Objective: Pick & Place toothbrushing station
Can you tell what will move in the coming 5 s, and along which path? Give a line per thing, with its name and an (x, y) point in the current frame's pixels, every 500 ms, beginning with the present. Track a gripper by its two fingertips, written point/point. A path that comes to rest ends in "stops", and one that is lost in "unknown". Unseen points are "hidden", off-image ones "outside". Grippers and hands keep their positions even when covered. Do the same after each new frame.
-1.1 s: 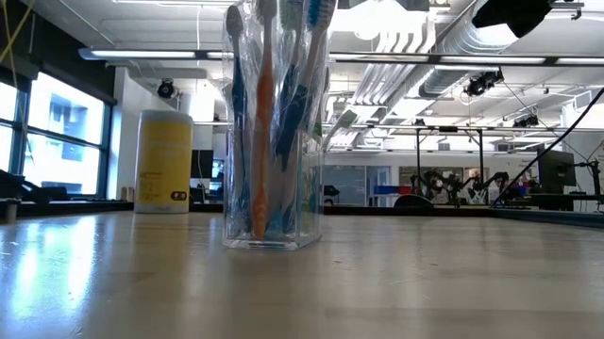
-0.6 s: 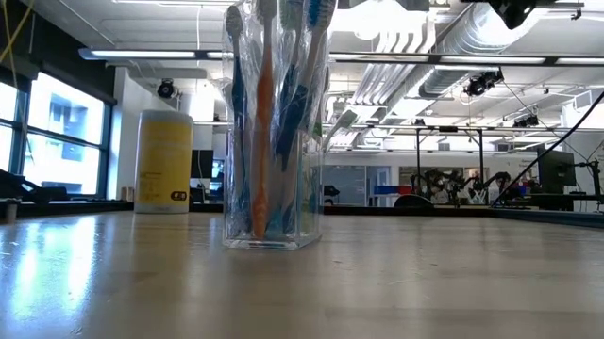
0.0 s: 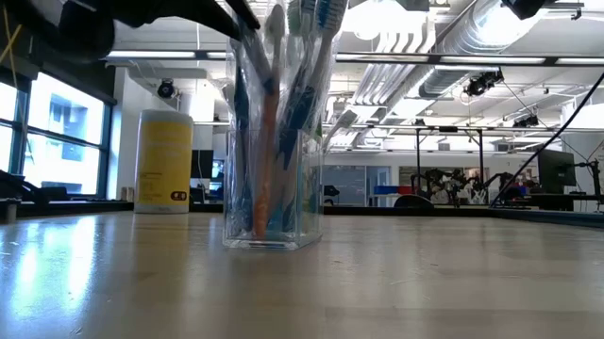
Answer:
wrapped blue and white toothbrush: (241, 19) (240, 49) (244, 101) (250, 108) (255, 114) stops
robot's left gripper: (254, 28)/(248, 33) (251, 52)/(246, 55) (243, 118)/(236, 121) (262, 120)/(247, 127) (283, 69)/(245, 92) outside outside outside (182, 68)/(173, 67) (128, 46)/(128, 45) (123, 4)/(122, 4)
robot's right gripper: outside outside outside outside outside outside outside outside (454, 11)/(450, 14) (440, 18)/(439, 18) (443, 86)/(443, 86)

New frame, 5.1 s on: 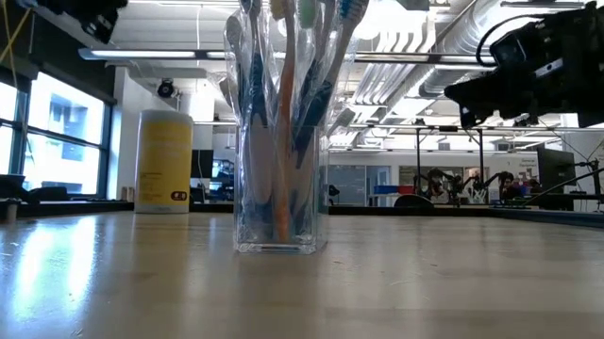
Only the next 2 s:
robot's left gripper: (130, 2)/(130, 2) (138, 66)/(138, 66) (123, 91)/(123, 91) (121, 96)/(121, 96) (124, 89)/(124, 89)
robot's right gripper: (444, 90)/(444, 90) (448, 87)/(448, 87) (449, 97)/(449, 97) (454, 102)/(454, 102) (455, 104)/(455, 104)

